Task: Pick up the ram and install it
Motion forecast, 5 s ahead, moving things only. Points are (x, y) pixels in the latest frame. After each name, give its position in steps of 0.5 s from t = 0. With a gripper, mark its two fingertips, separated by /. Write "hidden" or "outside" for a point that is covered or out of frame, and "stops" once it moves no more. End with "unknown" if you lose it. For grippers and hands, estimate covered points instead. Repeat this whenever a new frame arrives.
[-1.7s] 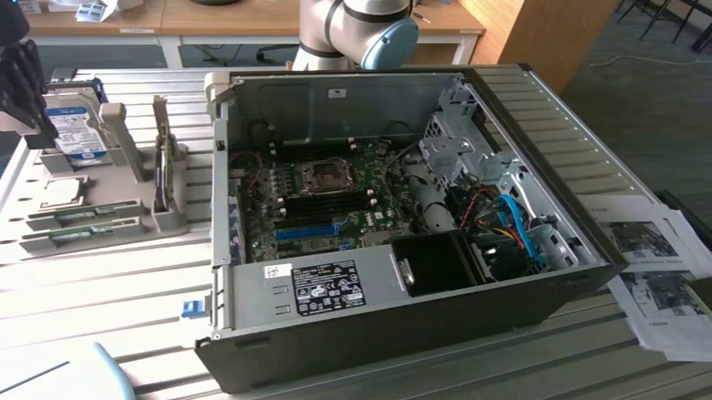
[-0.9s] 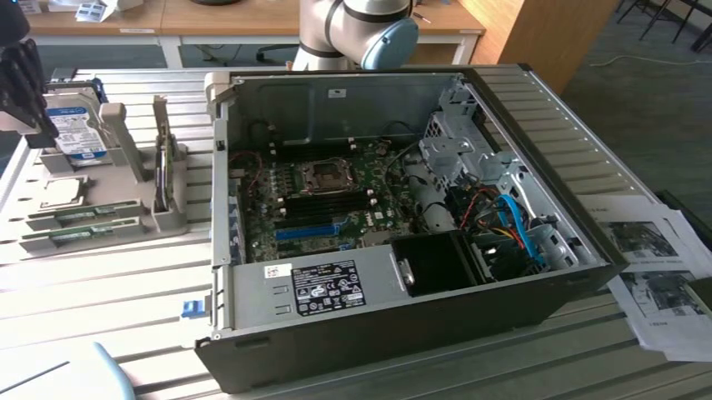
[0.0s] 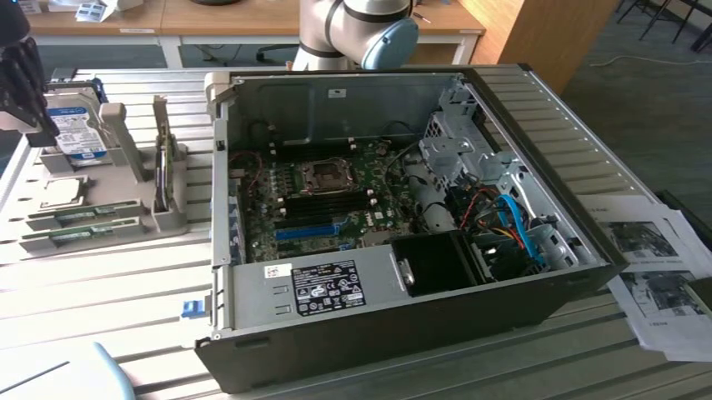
black robot gripper: (43, 146)/(47, 137) (43, 146)/(47, 137) (44, 146)/(47, 137) (45, 147)/(48, 138) (46, 149)/(50, 140) (48, 151)/(51, 142) (49, 152)/(52, 144) (50, 154)/(53, 145) (51, 156)/(54, 147) stops

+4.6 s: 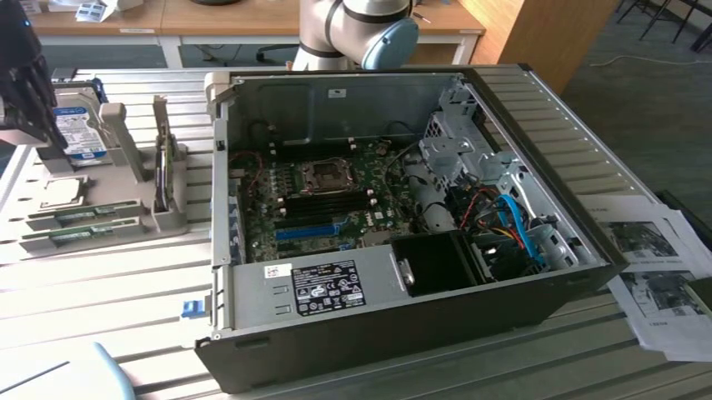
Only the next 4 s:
black robot gripper: (52, 158)/(56, 149) (54, 160)/(57, 151) (55, 162)/(58, 153) (56, 164)/(60, 155) (58, 166)/(61, 156) (59, 168)/(63, 158) (61, 170)/(64, 160) stops

